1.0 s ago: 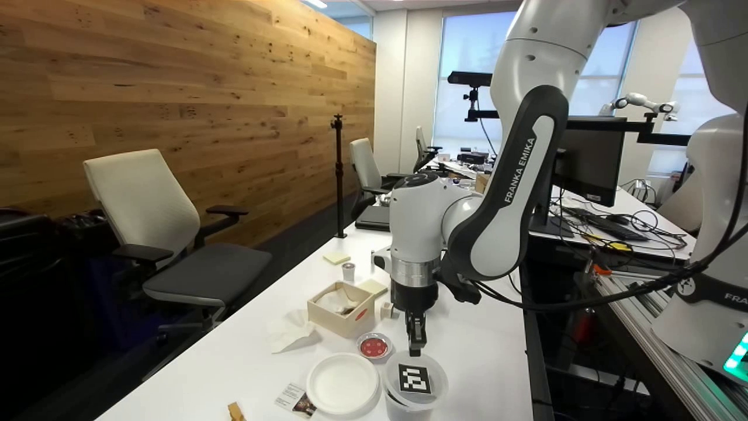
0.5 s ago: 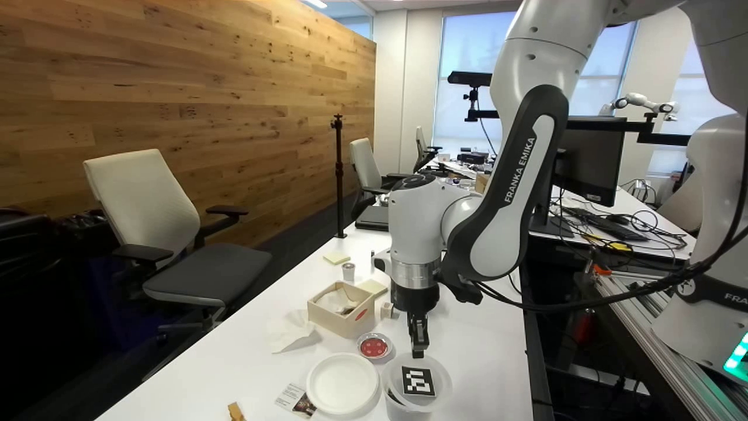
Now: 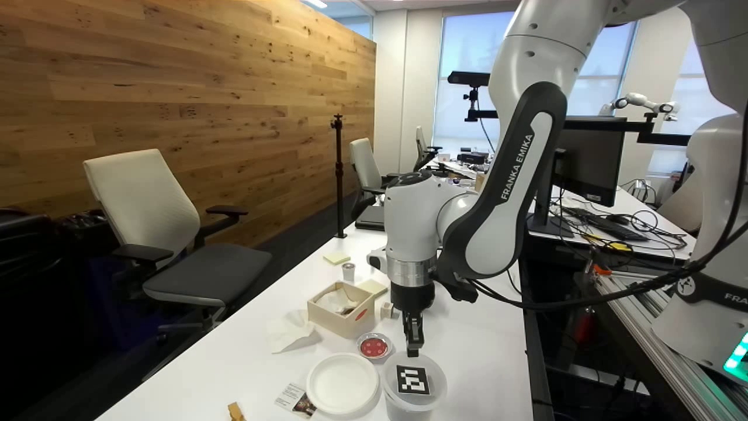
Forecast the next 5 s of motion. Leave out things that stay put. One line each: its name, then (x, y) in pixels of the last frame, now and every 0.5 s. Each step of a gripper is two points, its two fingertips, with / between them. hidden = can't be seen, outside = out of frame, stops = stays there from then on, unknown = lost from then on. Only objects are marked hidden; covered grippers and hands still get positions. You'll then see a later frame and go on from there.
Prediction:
gripper: (412, 352)/(412, 354) (411, 352)/(411, 354) (411, 351)/(412, 353) (412, 352)/(412, 353) (413, 353)/(413, 355) (409, 351)/(409, 353) (409, 351)/(409, 353) (411, 354)/(411, 356) (409, 344)/(412, 361) (401, 330)/(406, 362) (405, 340)/(412, 374)

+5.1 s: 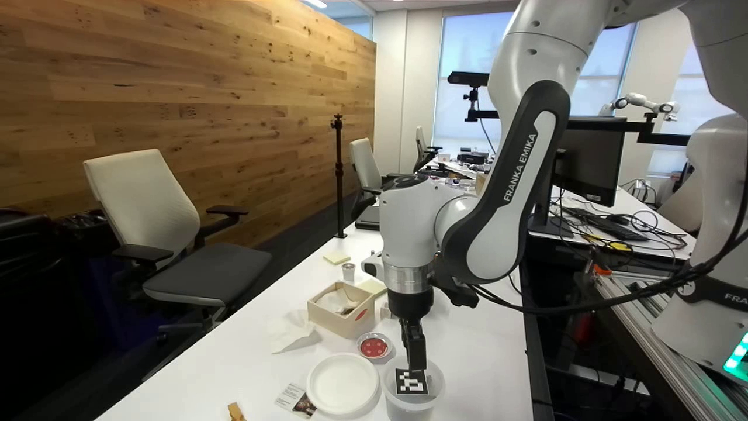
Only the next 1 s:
gripper: (406, 341)/(414, 375) (406, 340)/(414, 367) (411, 355)/(414, 364)

